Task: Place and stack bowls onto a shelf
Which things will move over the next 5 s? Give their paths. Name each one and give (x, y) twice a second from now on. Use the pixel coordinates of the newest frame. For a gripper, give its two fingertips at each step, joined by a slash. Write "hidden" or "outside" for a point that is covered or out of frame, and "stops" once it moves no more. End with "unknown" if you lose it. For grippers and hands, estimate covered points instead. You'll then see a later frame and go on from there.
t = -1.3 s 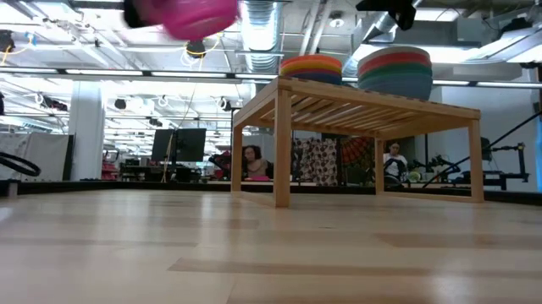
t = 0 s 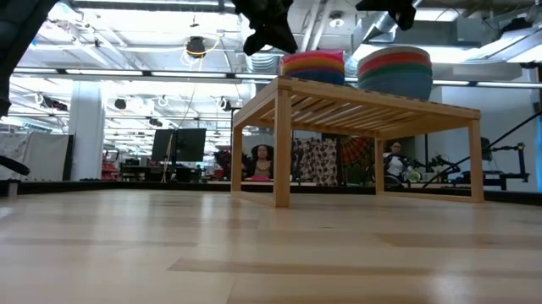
robot's left gripper: (293, 51)/(294, 49) (293, 30)/(299, 18) (321, 35)/(321, 35) (313, 45)/(313, 45) (309, 58)/(309, 58) (302, 43)/(302, 43) outside outside (172, 23)/(172, 23) (146, 26)/(146, 26) (123, 17)/(123, 17)
robot's right gripper: outside/(358, 8) outside/(354, 3) outside outside outside/(352, 2) (338, 5)/(341, 18) outside outside outside outside outside

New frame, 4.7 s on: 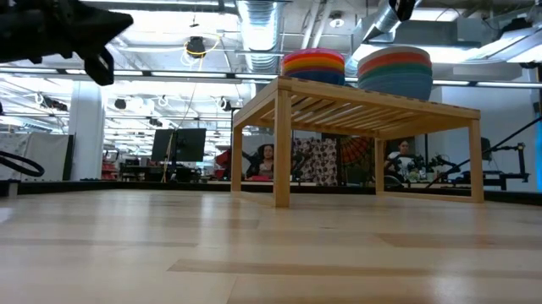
robot's left gripper: (133, 20)/(133, 20) (126, 28)/(126, 28) (124, 72)/(124, 72) stops
robot's right gripper: outside outside (431, 12)/(431, 12) (445, 37)/(445, 37) (440, 73)/(437, 76) (444, 63)/(438, 69) (443, 69)/(437, 75) stops

